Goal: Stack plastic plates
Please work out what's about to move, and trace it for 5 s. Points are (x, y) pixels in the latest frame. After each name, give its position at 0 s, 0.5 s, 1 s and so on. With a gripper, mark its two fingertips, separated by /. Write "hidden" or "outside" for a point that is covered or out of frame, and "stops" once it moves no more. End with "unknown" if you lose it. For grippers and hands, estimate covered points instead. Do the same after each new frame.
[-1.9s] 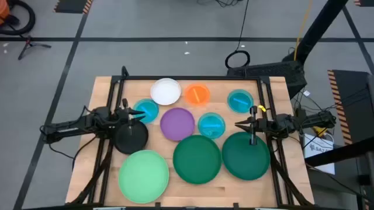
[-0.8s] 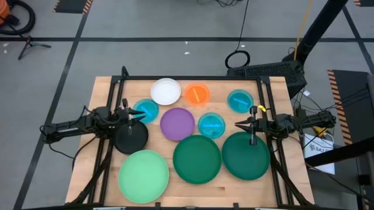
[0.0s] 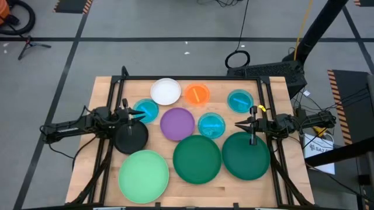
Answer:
robot's left gripper: (145, 113)/(146, 117) (145, 113)/(146, 117) (145, 113)/(146, 117) (145, 113)/(146, 117) (143, 110)/(143, 113) (138, 105)/(138, 108) (140, 104)/(139, 107) (162, 111)/(162, 114) (160, 132)/(161, 135) (158, 147)/(158, 151) (156, 152)/(156, 156)
robot's right gripper: (235, 126)/(235, 125) (235, 126)/(235, 125) (235, 126)/(235, 125) (235, 125)/(235, 124) (238, 111)/(238, 110) (238, 106)/(238, 105) (236, 104)/(236, 103) stops

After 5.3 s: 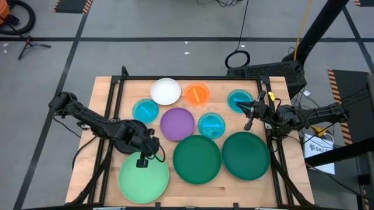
light green plate: (144, 176) (144, 176) (144, 176) (144, 176) (144, 176) (147, 178) (148, 178) (157, 175) (177, 162) (194, 152) (195, 153)
robot's left gripper: (156, 153)/(156, 154) (162, 150)/(161, 157) (161, 150)/(159, 158) (160, 150)/(158, 158) (159, 153)/(157, 157) (157, 156)/(157, 157) (158, 155)/(157, 156) (167, 150)/(166, 150) (186, 124)/(186, 125) (189, 127)/(189, 128) (189, 127)/(189, 128)

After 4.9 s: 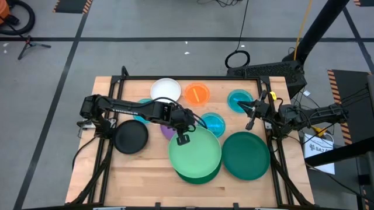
light green plate: (195, 152) (195, 156) (197, 160) stops
robot's left gripper: (189, 127)/(189, 128) (189, 126)/(189, 129) (188, 130)/(188, 133) (177, 127)/(176, 130) (171, 116)/(171, 119) (164, 100)/(165, 103) stops
robot's right gripper: (238, 103)/(238, 102) (238, 103)/(238, 102) (238, 103)/(238, 102) (237, 103)/(237, 102) (231, 111)/(231, 110) (228, 113)/(229, 113) (224, 109)/(224, 109) (226, 115)/(227, 114) (228, 143)/(228, 143) (230, 155)/(230, 155) (234, 143)/(235, 143)

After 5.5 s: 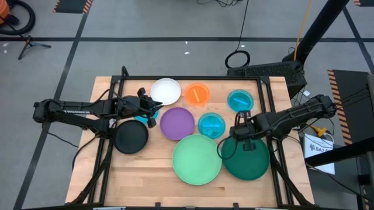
robot's right gripper: (240, 130)/(240, 130) (236, 128)/(235, 126) (235, 128)/(235, 122) (235, 128)/(235, 122) (238, 131)/(239, 125) (238, 130)/(239, 125) (238, 131)/(239, 125) (234, 128)/(235, 122) (235, 131)/(235, 126) stops

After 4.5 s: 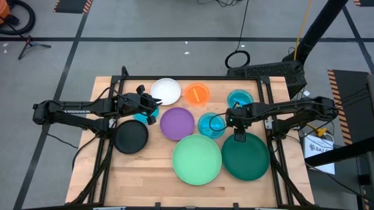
dark green plate: (246, 156) (246, 157) (246, 156) (245, 156) (245, 156) (245, 156) (240, 155) (231, 152) (223, 148) (207, 150) (197, 156)
robot's right gripper: (234, 132)/(235, 126) (234, 131)/(235, 126) (238, 135)/(239, 130) (237, 136)/(238, 131) (237, 137)/(238, 131) (237, 136)/(238, 132) (241, 134)/(241, 133) (245, 128)/(245, 128) (240, 126)/(240, 126) (212, 131)/(212, 131) (208, 138)/(210, 136)

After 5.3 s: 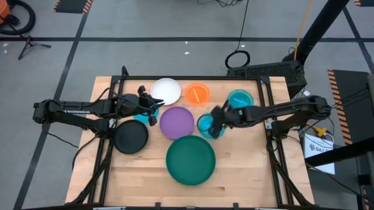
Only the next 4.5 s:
robot's left gripper: (164, 101)/(165, 103) (164, 101)/(165, 103) (165, 99)/(166, 102) (162, 110)/(163, 112) (165, 106)/(166, 108) (160, 99)/(161, 102) (153, 97)/(154, 99) stops
robot's right gripper: (209, 121)/(212, 117) (220, 92)/(222, 90) (223, 98)/(223, 97) (221, 97)/(224, 95) (208, 102)/(211, 100) (197, 105)/(201, 102) (189, 106)/(194, 103) (183, 106)/(187, 103) (185, 108)/(190, 105) (186, 110)/(191, 107)

